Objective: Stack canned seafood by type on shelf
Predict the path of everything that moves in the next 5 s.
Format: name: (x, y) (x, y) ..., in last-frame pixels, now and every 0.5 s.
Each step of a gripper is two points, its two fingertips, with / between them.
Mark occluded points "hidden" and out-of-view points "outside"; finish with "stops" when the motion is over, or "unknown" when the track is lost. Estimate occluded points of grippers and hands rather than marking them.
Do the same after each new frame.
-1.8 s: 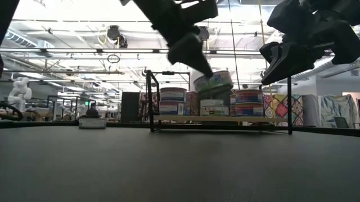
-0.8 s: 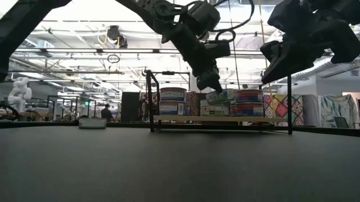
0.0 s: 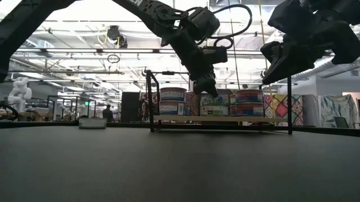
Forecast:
white and green seafood can: (92, 123) (92, 123) (92, 123) (92, 123) (92, 123) (92, 123) (92, 123) (92, 123) (91, 123) (90, 118) (94, 94)
left gripper: (212, 97)/(216, 97) (210, 97)/(215, 97) (214, 89)/(219, 89) (187, 50)/(190, 52) (134, 70)/(136, 73) (103, 97)/(106, 98) (94, 117)/(97, 117) (93, 123)/(95, 124) (91, 123)/(92, 123) (90, 116)/(91, 116) (94, 92)/(94, 91)
right gripper: (262, 82)/(265, 85) (262, 82)/(265, 85) (262, 82)/(265, 85) (248, 70)/(251, 72) (232, 57)/(234, 59) (227, 55)/(229, 58) (229, 59)/(231, 61) stops

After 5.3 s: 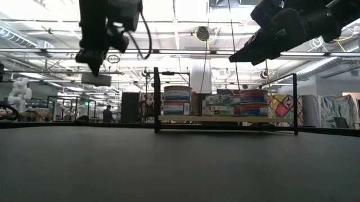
white and green seafood can: (96, 80) (137, 78) (177, 76) (210, 77) (213, 91) (214, 93) stops
left gripper: (96, 78)/(96, 76) (135, 76)/(136, 74) (174, 74)/(176, 72) (206, 76)/(209, 74) (208, 89)/(211, 88) (209, 90)/(212, 89) (208, 91)/(211, 90) (208, 86)/(211, 86) (208, 71)/(211, 71) outside outside
right gripper: (229, 58)/(231, 62) (231, 63)/(234, 66) (234, 67)/(236, 70) (236, 72)/(238, 74) (237, 78)/(238, 80) (236, 79)/(238, 81) (237, 79)/(239, 81) (237, 79)/(239, 82) (239, 75)/(241, 78) (255, 54)/(259, 59) outside

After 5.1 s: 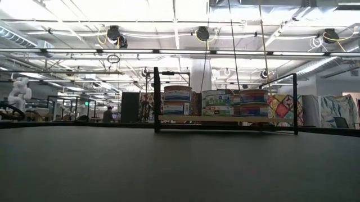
green-labelled seafood can: hidden hidden hidden hidden hidden hidden hidden hidden (282, 55) (246, 72) (223, 84)
left gripper: outside outside outside outside outside outside outside outside (265, 53)/(271, 49) (235, 70)/(239, 67) (216, 81)/(220, 79)

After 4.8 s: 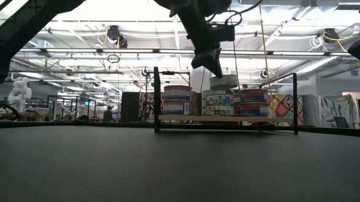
green-labelled seafood can: (224, 82) (220, 85) (220, 86) stops
left gripper: (217, 80)/(220, 78) (215, 82)/(218, 81) (214, 84)/(218, 82) (214, 84)/(218, 82) (214, 84)/(217, 83) (213, 84)/(216, 83) (212, 83)/(216, 83) (211, 82)/(215, 83) (211, 72)/(214, 73) (197, 42)/(200, 44) (164, 31)/(168, 31)
right gripper: (348, 50)/(351, 54) (348, 49)/(352, 53) (348, 49)/(352, 53) (348, 49)/(352, 53) (349, 49)/(352, 53) (349, 49)/(352, 53) (349, 49)/(352, 53) (349, 49)/(352, 53) (349, 49)/(352, 52) (337, 34)/(341, 38) (302, 9)/(306, 14)

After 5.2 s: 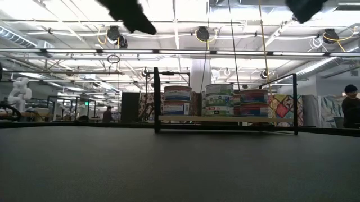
left gripper: (152, 33)/(156, 33) (114, 29)/(118, 27) (108, 40)/(111, 38) (102, 51)/(104, 50) (96, 62)/(98, 61) stops
right gripper: (286, 2)/(290, 7) (246, 15)/(249, 18) (254, 39)/(257, 43) (262, 64)/(265, 67) (271, 89)/(273, 92) (274, 92)/(276, 95) (276, 94)/(278, 97) stops

